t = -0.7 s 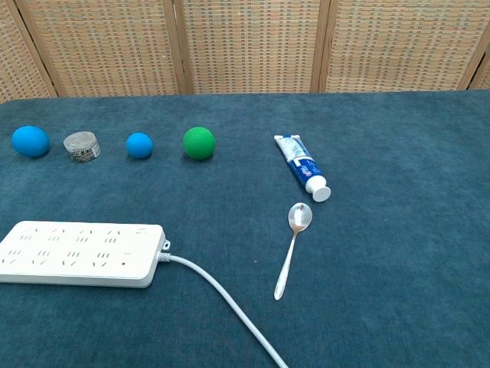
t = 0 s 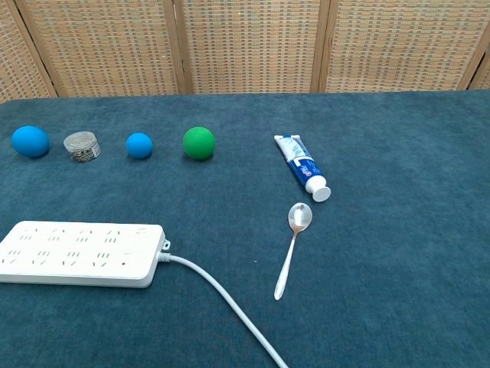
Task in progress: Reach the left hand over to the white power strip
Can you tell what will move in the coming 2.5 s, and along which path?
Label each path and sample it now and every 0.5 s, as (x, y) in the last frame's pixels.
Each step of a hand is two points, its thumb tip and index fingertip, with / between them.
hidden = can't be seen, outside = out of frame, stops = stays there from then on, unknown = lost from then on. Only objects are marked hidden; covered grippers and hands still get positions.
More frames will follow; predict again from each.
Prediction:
left robot hand: outside (31, 252)/(90, 218) (70, 266)/(121, 241) (82, 268)/(129, 251) (75, 235)/(110, 201) (59, 183)/(77, 115)

